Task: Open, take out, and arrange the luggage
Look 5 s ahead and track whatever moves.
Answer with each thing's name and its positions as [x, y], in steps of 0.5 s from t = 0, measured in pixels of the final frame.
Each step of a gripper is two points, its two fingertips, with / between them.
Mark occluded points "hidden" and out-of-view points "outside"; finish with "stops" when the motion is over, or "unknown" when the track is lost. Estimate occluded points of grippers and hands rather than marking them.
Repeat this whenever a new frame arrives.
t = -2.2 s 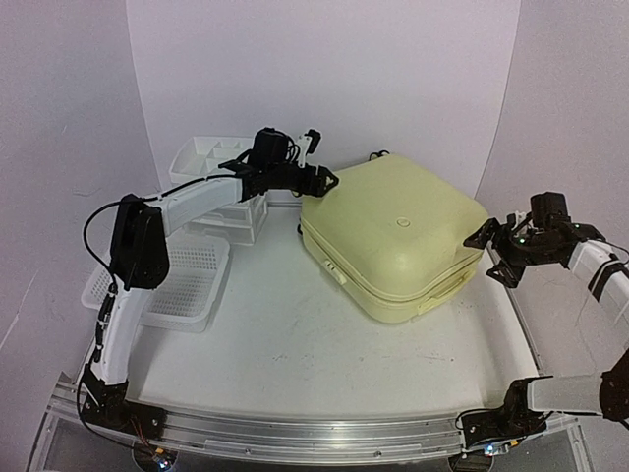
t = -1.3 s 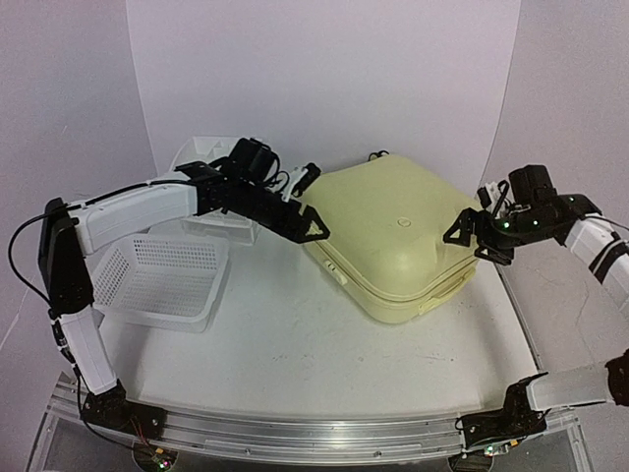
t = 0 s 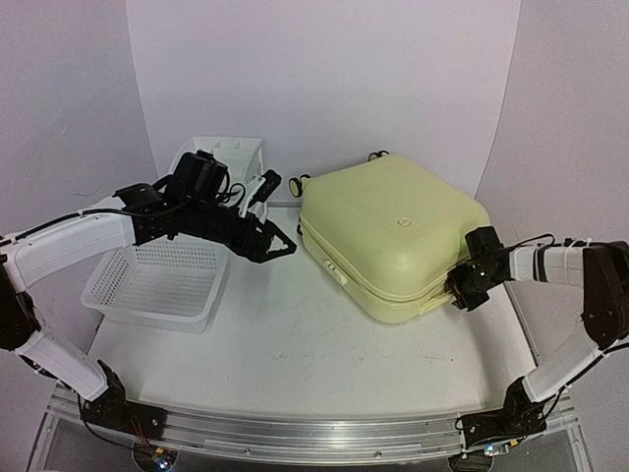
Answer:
pale yellow suitcase: [392, 236] [399, 239] [402, 239] [401, 235] [401, 234] [402, 234] [405, 232] [408, 220] [406, 213] [405, 206] [404, 206]
robot's left gripper: [273, 238]/[294, 249] [268, 238]/[290, 250] [272, 226]/[295, 233] [290, 232]/[312, 232] [300, 225]/[313, 226] [316, 256]/[320, 254] [320, 223]/[325, 217] [328, 166]/[335, 157] [329, 148]/[337, 138] [327, 138]/[334, 128] [324, 137]/[331, 126]
robot's right gripper: [449, 291]/[454, 301] [471, 291]/[473, 294] [474, 272]/[477, 273] [468, 252]/[475, 254] [480, 236]/[509, 242] [490, 221]/[520, 236] [493, 227]/[518, 241] [490, 228]/[513, 246] [451, 163]/[457, 193] [451, 141]/[449, 174] [462, 135]/[458, 164]

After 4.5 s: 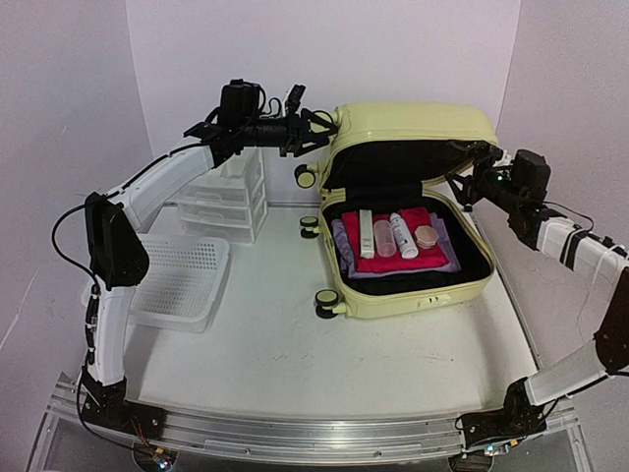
pale yellow suitcase: [405, 206] [404, 206] [404, 206] [402, 202] [398, 196] [406, 192] [421, 191] [434, 191] stops
round pink compact: [426, 236] [426, 236] [426, 236] [426, 236] [426, 236] [429, 237] [443, 238] [459, 239] [466, 239] stops
clear plastic bottle: [384, 238] [384, 238] [384, 238] [384, 238] [384, 238] [387, 236] [402, 235] [419, 234] [426, 237] stops
robot's left gripper: [327, 138]/[334, 128] [325, 137]/[331, 126] [324, 136]/[330, 125] [312, 139]/[323, 125] [278, 164]/[301, 156] [322, 267]/[346, 261] [354, 257]/[365, 253] [367, 257]/[378, 253] [377, 270]/[394, 266] [355, 249]/[378, 251] [230, 210]/[253, 210]
robot's right gripper: [450, 141]/[447, 173] [463, 135]/[459, 164] [460, 123]/[455, 140] [458, 102]/[458, 103] [445, 78]/[445, 80] [450, 77]/[450, 78] [475, 79]/[475, 81] [473, 79]/[473, 82] [467, 89]/[481, 109] [464, 112]/[484, 135] [389, 210]/[415, 223]

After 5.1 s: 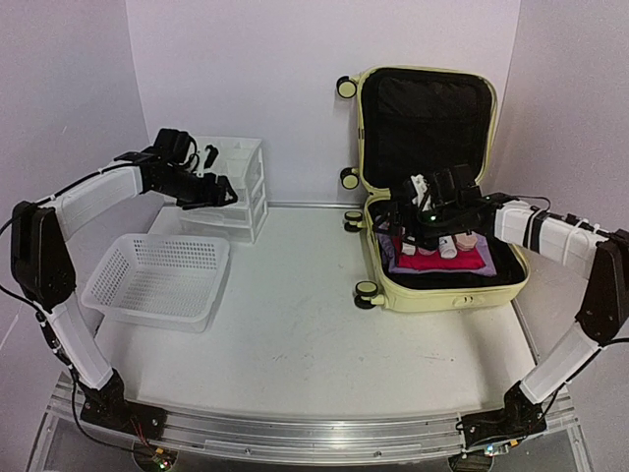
white plastic drawer organizer: [220, 189] [221, 189] [232, 191] [258, 195] [275, 220] [289, 248] [297, 265] [295, 266] [293, 266] [294, 260] [292, 257]
robot's left gripper: [212, 202]/[236, 199] [166, 149]/[191, 144] [179, 159]/[187, 159] [209, 168]/[213, 168] [232, 183]/[235, 183] [258, 199]/[259, 200] [263, 204]/[264, 205] [263, 205]/[264, 206] [262, 205]/[262, 207] [263, 196]/[264, 198] [261, 192]/[261, 194]
robot's right gripper: [376, 227]/[403, 237] [399, 214]/[427, 224] [409, 221]/[438, 230] [401, 231]/[432, 239] [396, 237]/[426, 246] [370, 221]/[384, 235] [343, 235]/[343, 235] [315, 250]/[315, 250] [350, 250]/[350, 250] [330, 267]/[330, 267] [346, 265]/[346, 265]

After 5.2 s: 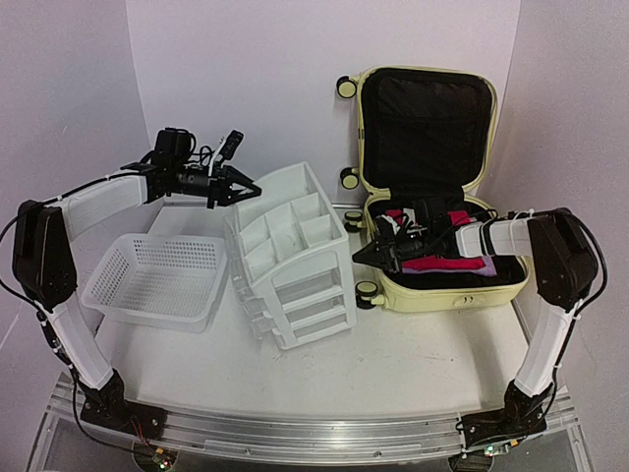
white plastic drawer organizer: [292, 256] [291, 254] [294, 249] [291, 244] [294, 234] [302, 227] stops
robot's left gripper: [260, 187]/[260, 189] [259, 183]/[259, 185] [258, 175]/[258, 177] [249, 184]/[251, 185] [244, 178]/[247, 178] [263, 182]/[266, 182] [252, 191]/[261, 191] [230, 163]/[259, 170] [255, 208]/[264, 236] [279, 220]/[277, 254] [300, 229]/[296, 258]
robot's right gripper: [353, 259]/[353, 259] [335, 271]/[335, 271] [328, 270]/[328, 270] [376, 233]/[383, 246] [384, 234]/[396, 248] [390, 237]/[404, 250] [391, 240]/[408, 254] [397, 252]/[419, 263] [429, 242]/[463, 242] [425, 249]/[458, 249] [432, 247]/[466, 247]

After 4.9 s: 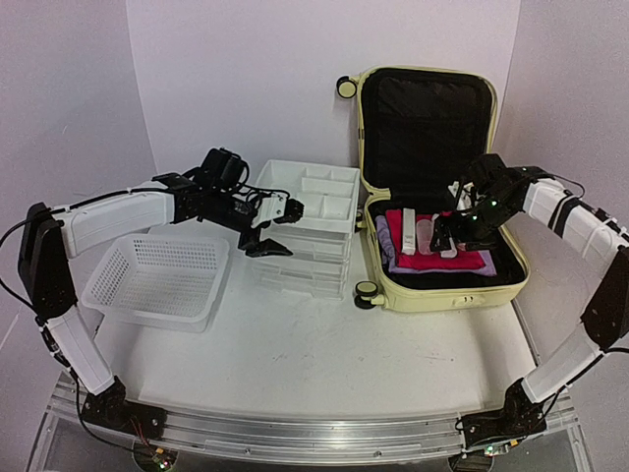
round pink compact: hidden hidden hidden hidden [467, 239] [467, 239] [468, 237] [449, 205] [354, 217] [303, 237] [316, 244]
robot's left gripper: [296, 222]/[292, 254] [304, 233]/[300, 261] [300, 245]/[296, 270] [289, 253]/[285, 278] [279, 231]/[278, 268] [263, 223]/[264, 264] [263, 226]/[265, 266] [257, 227]/[265, 265] [237, 218]/[253, 245] [237, 224]/[252, 251] [238, 225]/[253, 252]
robot's right gripper: [432, 248]/[465, 248] [434, 249]/[468, 249] [434, 249]/[468, 249] [442, 248]/[477, 250] [456, 242]/[488, 246] [453, 242]/[480, 244] [457, 240]/[477, 241] [444, 180]/[463, 188] [328, 200]/[346, 204] [289, 233]/[313, 228] [300, 249]/[325, 240]

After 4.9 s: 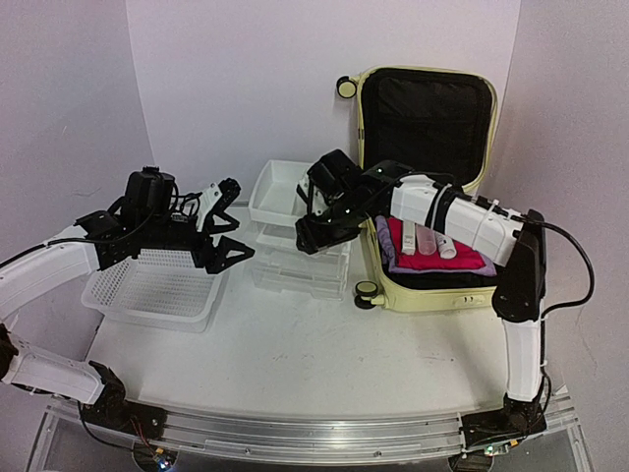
robot's left gripper: [238, 225]/[253, 252] [241, 229]/[255, 255] [251, 241]/[261, 261] [293, 270]/[295, 274] [301, 247]/[305, 252] [300, 238]/[314, 255] [303, 251]/[313, 282] [309, 263]/[313, 289] [301, 272]/[305, 295] [295, 248]/[302, 276] [274, 225]/[283, 258]
robot's right gripper: [300, 247]/[324, 239] [301, 250]/[326, 240] [299, 246]/[330, 235] [381, 222]/[417, 213] [417, 239]/[454, 233] [416, 241]/[453, 234] [415, 242]/[452, 235] [413, 244]/[452, 237] [415, 241]/[444, 243] [410, 234]/[434, 233] [416, 235]/[435, 233]

